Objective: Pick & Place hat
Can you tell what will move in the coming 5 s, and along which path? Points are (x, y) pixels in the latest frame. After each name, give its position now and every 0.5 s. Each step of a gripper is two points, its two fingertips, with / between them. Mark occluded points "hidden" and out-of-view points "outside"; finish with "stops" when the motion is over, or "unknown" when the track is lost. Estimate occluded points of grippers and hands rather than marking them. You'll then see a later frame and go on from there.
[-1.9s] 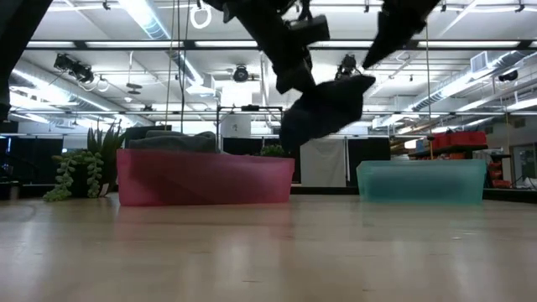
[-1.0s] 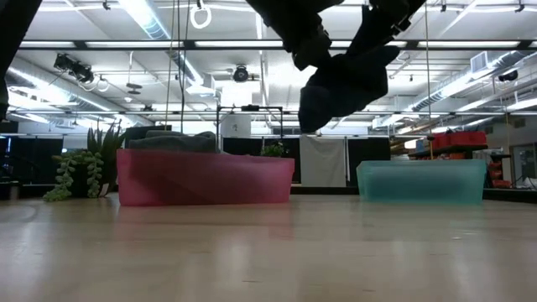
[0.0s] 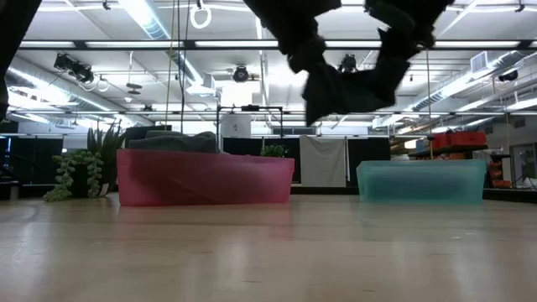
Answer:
dark knit hat: (348, 91) (413, 107) (408, 125) (398, 145) (394, 157) (392, 166) stops
teal plastic bin: (421, 181) (421, 181) (413, 181) (401, 181) stops
robot's left gripper: (324, 69)/(328, 75) (230, 55)/(232, 60) (159, 16)/(164, 19) (157, 15)/(162, 18) (156, 15)/(161, 18) (156, 15)/(161, 18) (155, 13)/(159, 16) (131, 14)/(135, 13) (149, 4)/outside (171, 68)/(169, 64) (151, 47)/(146, 41)
robot's right gripper: (373, 79)/(374, 79) (432, 88)/(433, 88) (445, 117)/(445, 117) (412, 122)/(413, 121) (410, 126)/(411, 126) (417, 160)/(419, 157) (399, 116)/(406, 113) (402, 37)/(405, 43) (427, 17)/(417, 29) (447, 7)/(435, 22) (428, 51)/(419, 63)

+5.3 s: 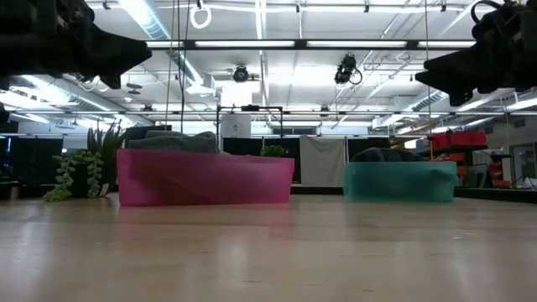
robot's left gripper: (151, 52)/(146, 46) (147, 56)/(144, 50) (145, 83)/(142, 78) stops

